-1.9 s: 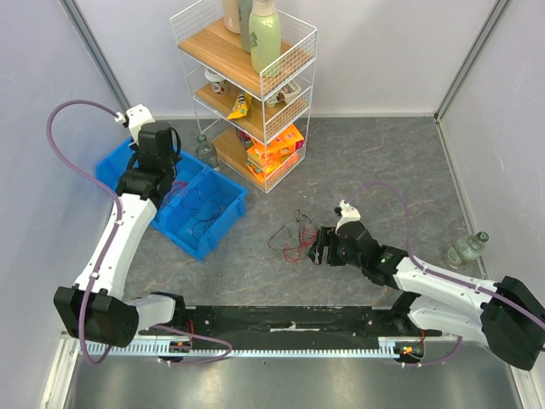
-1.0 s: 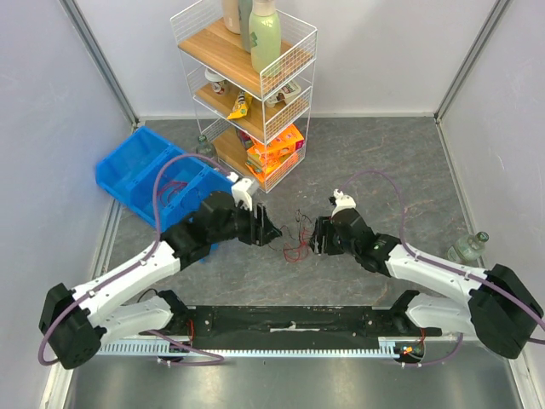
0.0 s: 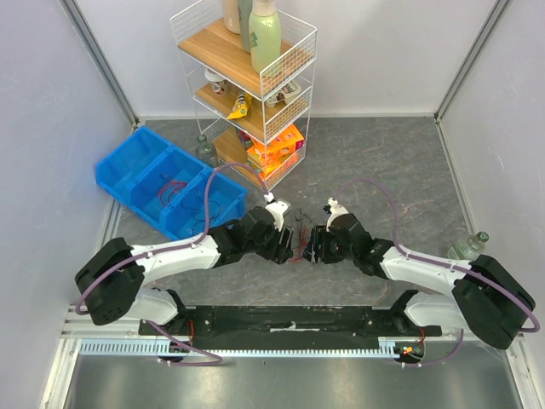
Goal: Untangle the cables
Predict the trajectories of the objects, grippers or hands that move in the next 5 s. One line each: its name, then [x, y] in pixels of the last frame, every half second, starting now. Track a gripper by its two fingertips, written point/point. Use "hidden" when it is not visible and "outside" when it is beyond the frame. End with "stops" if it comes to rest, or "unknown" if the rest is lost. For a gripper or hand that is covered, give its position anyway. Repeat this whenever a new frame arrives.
thin red cable: [299, 245] [299, 245] [299, 247] [294, 248] [296, 243] [277, 227] [245, 205] [276, 227] [293, 236] [309, 236] [312, 242]
thin black cable: [291, 230] [294, 229] [290, 238] [281, 241] [285, 241] [256, 224] [237, 220] [251, 240] [280, 245] [261, 234] [214, 219]
robot's left gripper: [276, 245]/[292, 254] [278, 248]/[291, 255] [283, 265]/[285, 267] [295, 258]/[295, 258] [303, 248]/[303, 248] [264, 212]/[264, 212] [264, 210]/[264, 210] [280, 229]/[280, 229] [282, 230]/[282, 230] [247, 216]/[247, 216] [157, 194]/[157, 194]
robot's right gripper: [302, 255]/[316, 253] [304, 256]/[317, 254] [303, 256]/[317, 255] [298, 261]/[310, 259] [294, 262]/[300, 261] [335, 242]/[335, 242] [288, 256]/[301, 246] [287, 245]/[296, 239] [291, 240]/[293, 238] [351, 236]/[351, 236] [372, 242]/[372, 242]

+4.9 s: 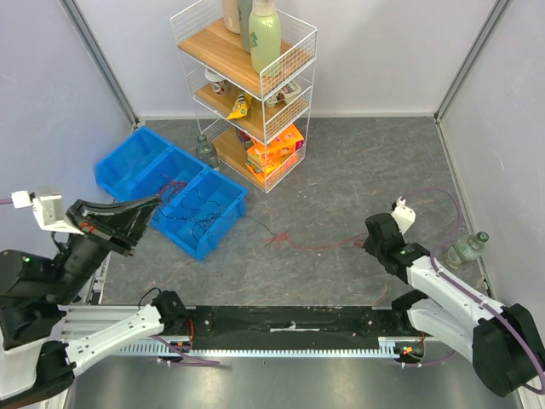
thin red cable: [311, 242] [321, 240] [342, 239] [355, 219] stops
thin black cable: [217, 220] [171, 207] [88, 177] [136, 186] [232, 226] [270, 254] [268, 257] [268, 276] [270, 278] [267, 274] [256, 256]
robot's left gripper: [162, 195]/[162, 195] [97, 177]/[97, 177] [57, 171]/[57, 171] [143, 171]/[143, 171] [245, 208]/[245, 208] [275, 224]/[275, 224] [275, 253]/[275, 253] [262, 252]/[281, 262] [256, 253]/[279, 264] [264, 256]/[269, 257] [261, 229]/[261, 229]
robot's right gripper: [371, 242]/[371, 242] [383, 241]/[383, 241] [386, 243]/[386, 243] [380, 242]/[380, 242] [379, 238]/[379, 238] [376, 237]/[376, 237] [374, 236]/[374, 236] [373, 237]/[373, 237] stops

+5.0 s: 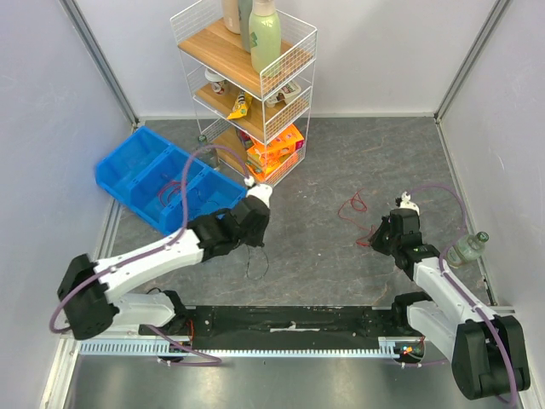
thin red cable: [357, 216] [356, 216] [356, 216] [355, 216] [351, 218] [293, 253] [276, 274] [271, 279] [270, 278] [269, 277] [266, 274]
thin black cable: [257, 257] [221, 213] [213, 207] [209, 212] stops
robot's left gripper: [262, 232]/[262, 232] [205, 180]/[205, 180] [197, 184]/[197, 184] [203, 208]/[218, 202] [210, 200]/[235, 195] [256, 231]/[274, 235] [271, 255]/[284, 259] [251, 257]/[269, 259] [247, 257]/[263, 258] [254, 253]/[261, 254] [257, 244]/[257, 244]
robot's right gripper: [371, 239]/[371, 239] [370, 239]/[370, 239] [368, 239]/[368, 239] [367, 239]/[367, 239] [362, 238]/[362, 238] [309, 261]/[310, 260] [300, 253]/[312, 248] [286, 278]/[297, 271] [285, 279]/[295, 271] [285, 280]/[296, 272] [284, 289]/[295, 278]

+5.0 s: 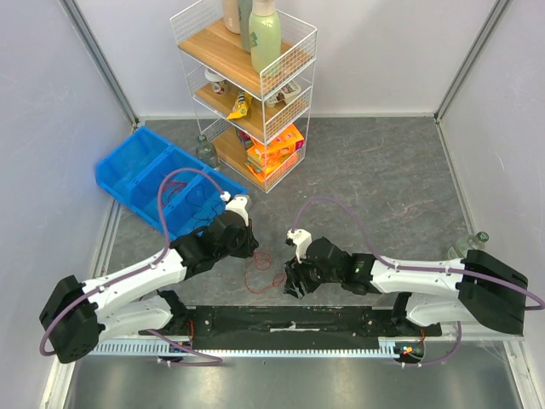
thin red cable: [266, 273] [267, 273] [269, 273] [268, 273] [267, 273] [266, 273] [264, 267] [242, 239] [242, 231] [256, 236] [277, 264]
robot's left gripper: [257, 244]/[257, 244] [256, 244]/[256, 244] [255, 244]/[255, 244] [256, 244]/[256, 244] [255, 245]/[255, 245] [255, 245]/[255, 245] [252, 240]/[252, 240] [163, 196]/[163, 196] [129, 203]/[129, 203] [184, 198]/[184, 198] [278, 244]/[278, 244]
robot's right gripper: [285, 289]/[295, 278] [288, 289]/[295, 282] [295, 284]/[299, 280] [295, 290]/[299, 286] [288, 288]/[294, 282] [285, 292]/[290, 286] [288, 289]/[289, 288] [322, 259]/[322, 259] [342, 245]/[342, 245] [333, 250]/[333, 250] [299, 262]/[299, 262]

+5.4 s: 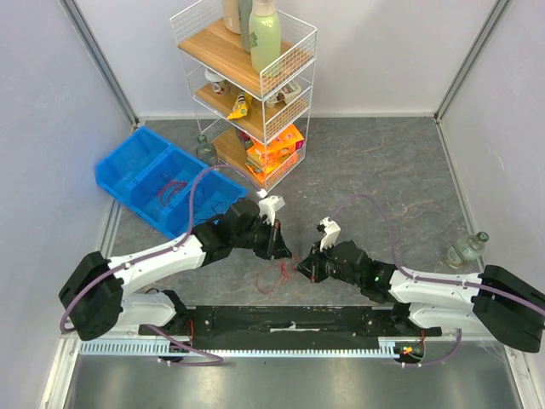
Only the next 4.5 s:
thin red cable: [278, 273] [276, 276] [275, 277] [278, 276] [282, 268] [263, 229] [201, 189] [172, 187] [170, 193] hidden
robot's left gripper: [291, 255]/[291, 255] [279, 249]/[293, 256] [265, 273]/[291, 268] [277, 278]/[303, 266] [291, 277]/[294, 276] [282, 236]/[282, 236] [191, 180]/[191, 180] [159, 192]/[166, 173] [190, 187]/[194, 163] [257, 183]/[254, 209]
robot's right gripper: [295, 266]/[295, 266] [302, 263]/[309, 260] [339, 235]/[348, 234] [345, 237]/[355, 237] [349, 238]/[358, 238] [349, 238]/[358, 238] [347, 239]/[357, 238] [347, 240]/[356, 239] [343, 239]/[357, 237] [364, 206]/[394, 204]

